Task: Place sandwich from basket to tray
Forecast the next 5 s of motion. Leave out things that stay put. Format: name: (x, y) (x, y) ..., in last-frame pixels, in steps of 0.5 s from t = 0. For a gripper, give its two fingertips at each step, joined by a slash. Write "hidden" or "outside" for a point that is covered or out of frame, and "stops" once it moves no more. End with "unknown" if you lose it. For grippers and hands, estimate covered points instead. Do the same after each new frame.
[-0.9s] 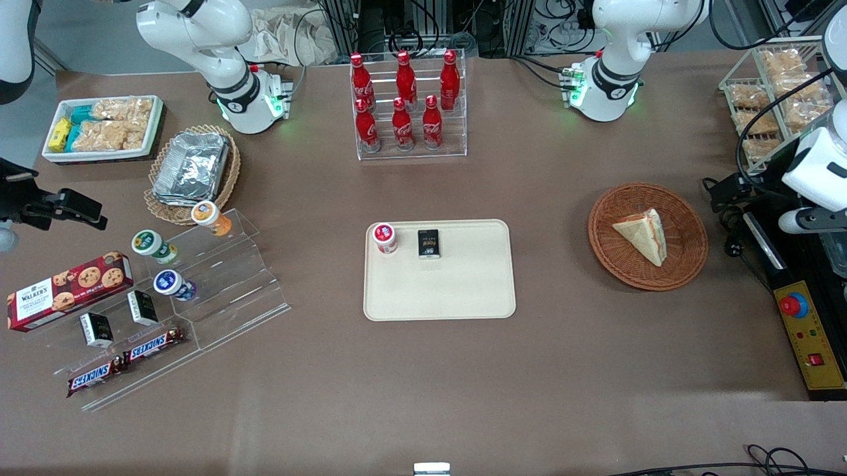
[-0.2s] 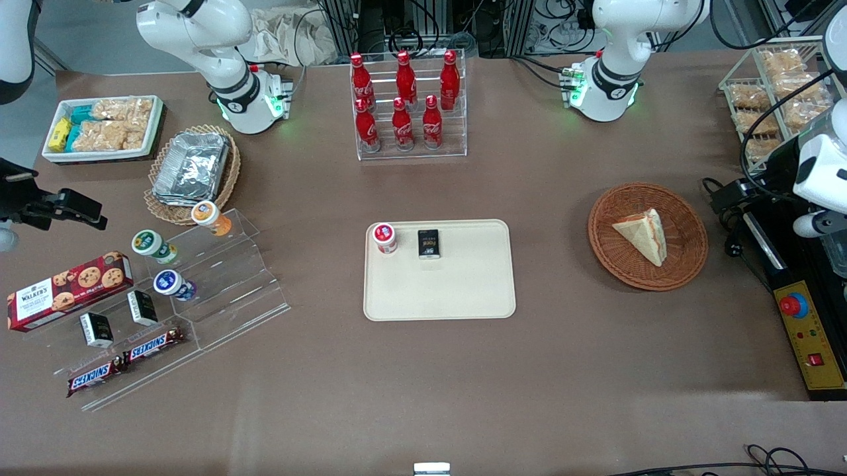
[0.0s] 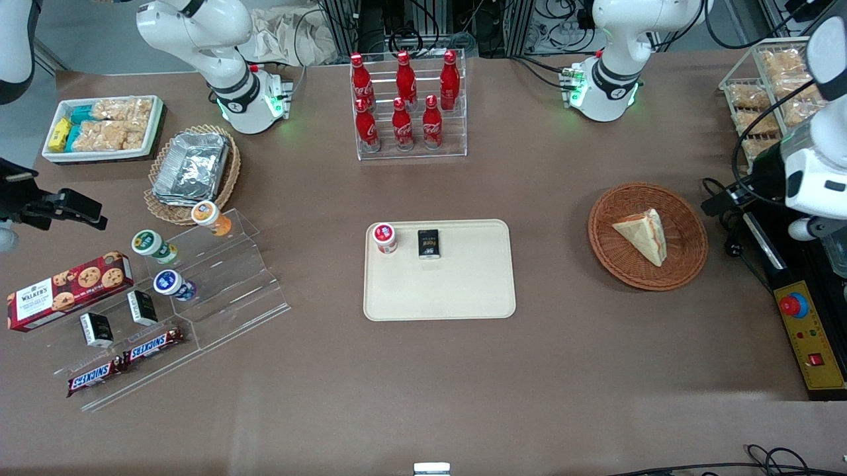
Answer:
triangular sandwich: (644, 234) (644, 234) (644, 234) (644, 234) (644, 234) (646, 235) (656, 235) (669, 228) (608, 231) (532, 258) (496, 274)
gripper: (708, 212)/(750, 189) (674, 217)/(702, 190) (656, 225)/(680, 200) (644, 233)/(666, 210) (634, 233)/(655, 211) (638, 229)/(646, 220) (649, 226)/(655, 221) (675, 214)/(683, 210) (611, 205)/(620, 203) (518, 240)/(527, 239) (491, 261)/(498, 259)

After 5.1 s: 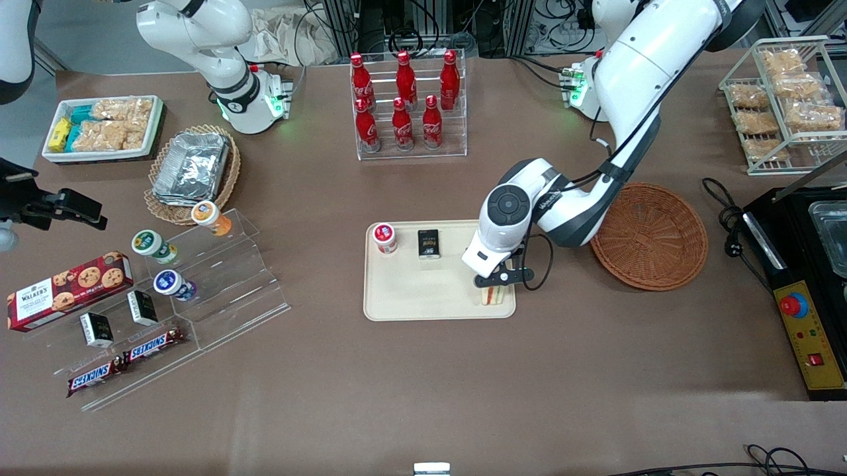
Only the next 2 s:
gripper: (489, 261)/(497, 260) (477, 265)/(507, 261) (496, 287)/(534, 273) (589, 284)/(627, 260) (681, 254)/(725, 236)

